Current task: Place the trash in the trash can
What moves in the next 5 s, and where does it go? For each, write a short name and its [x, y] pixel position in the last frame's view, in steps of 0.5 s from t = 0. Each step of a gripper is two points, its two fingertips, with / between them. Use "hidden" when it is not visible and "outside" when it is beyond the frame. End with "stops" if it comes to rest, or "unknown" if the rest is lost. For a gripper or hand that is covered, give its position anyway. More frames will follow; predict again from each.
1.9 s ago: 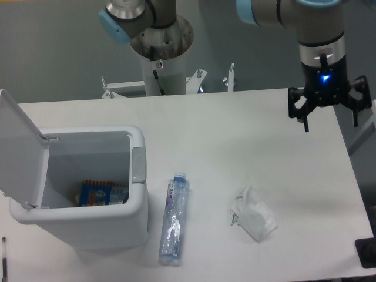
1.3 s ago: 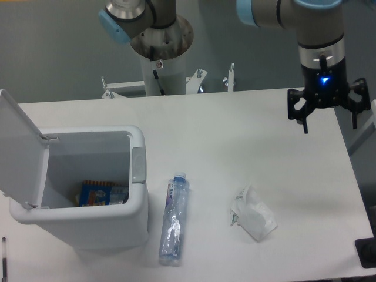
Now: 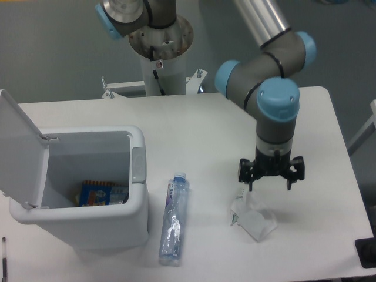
crumpled white wrapper: [253, 214] [253, 214] [253, 214] [254, 215] [257, 219] [269, 229] [286, 245] [281, 235] [188, 203] [116, 187] [103, 180]
gripper: [287, 187]/[251, 188] [274, 203]/[241, 205] [269, 209]/[237, 212] [262, 213]/[244, 215] [256, 214]/[251, 215] [261, 216]/[258, 217] [287, 239]/[283, 240] [280, 219]/[276, 220] [187, 180]/[182, 180] [112, 168]/[107, 167] [96, 159]/[89, 158]

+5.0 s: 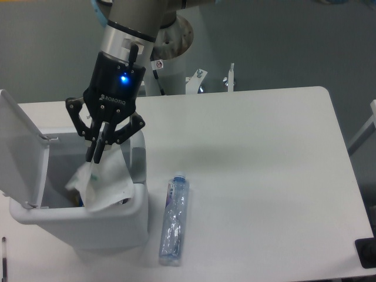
crumpled white wrapper: [103, 180] [102, 194] stops
gripper: [96, 159]/[89, 158] [119, 156]/[69, 144] [208, 174]/[164, 172] [243, 212]/[202, 216] [236, 230]/[199, 232] [216, 236]/[181, 236] [201, 241]/[167, 240] [201, 244]/[167, 243] [195, 247]/[162, 246] [191, 247]/[158, 246] [191, 247]/[163, 246]

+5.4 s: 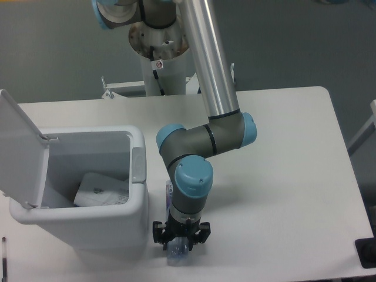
clear plastic bottle: [177, 219] [178, 219] [179, 218] [181, 216] [199, 215] [236, 218] [273, 221] [245, 201] [189, 193] [123, 193] [110, 193]
gripper: [189, 247]/[165, 247] [190, 246]/[167, 245] [190, 247]/[169, 247] [190, 246]/[169, 245] [207, 245]/[185, 245] [253, 247]/[230, 248] [310, 249]/[282, 252] [288, 221]/[253, 221] [208, 209]/[172, 206] [140, 217]/[104, 211] [122, 217]/[67, 205]

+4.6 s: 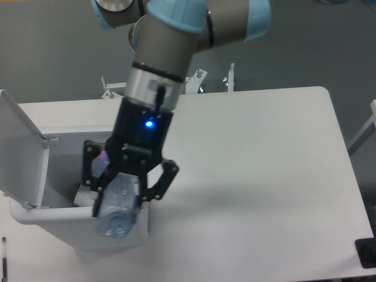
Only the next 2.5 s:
clear plastic bottle: [116, 193] [109, 193] [105, 198] stops
gripper: [136, 218]/[101, 212] [121, 217]/[67, 205] [161, 207]/[104, 197] [287, 178]/[232, 180] outside/[326, 151] outside/[345, 122]

